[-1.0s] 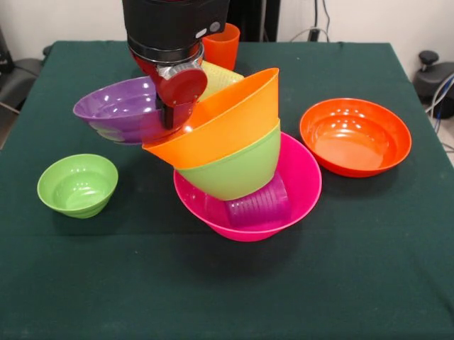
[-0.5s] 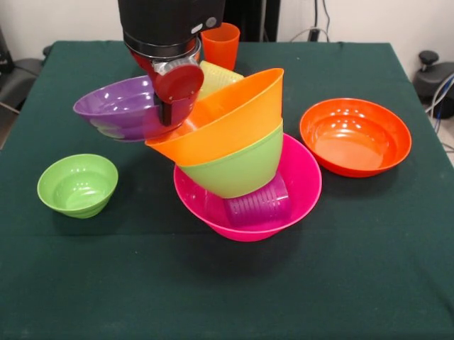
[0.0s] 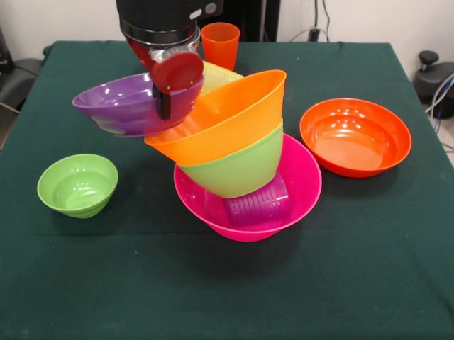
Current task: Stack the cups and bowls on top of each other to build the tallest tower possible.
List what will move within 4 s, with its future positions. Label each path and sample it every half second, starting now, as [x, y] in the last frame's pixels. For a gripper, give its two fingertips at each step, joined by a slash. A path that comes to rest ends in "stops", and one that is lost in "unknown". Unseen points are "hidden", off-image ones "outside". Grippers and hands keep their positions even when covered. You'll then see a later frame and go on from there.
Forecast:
purple bowl: [138, 103] [140, 82] [136, 86] [137, 89] [146, 96] [161, 101] [206, 110] [210, 114] [210, 113]
large orange bowl: [223, 123] [223, 123] [223, 123] [223, 123] [223, 123] [223, 123] [216, 127] [210, 126] [209, 126]
robot gripper: [165, 119]/[157, 108] [167, 100]/[160, 89] [165, 102]/[158, 91] [167, 104]/[159, 93] [177, 114]/[169, 103] [198, 119]/[189, 108] [247, 130]/[238, 118] [267, 132]/[257, 120] [267, 132]/[257, 120]

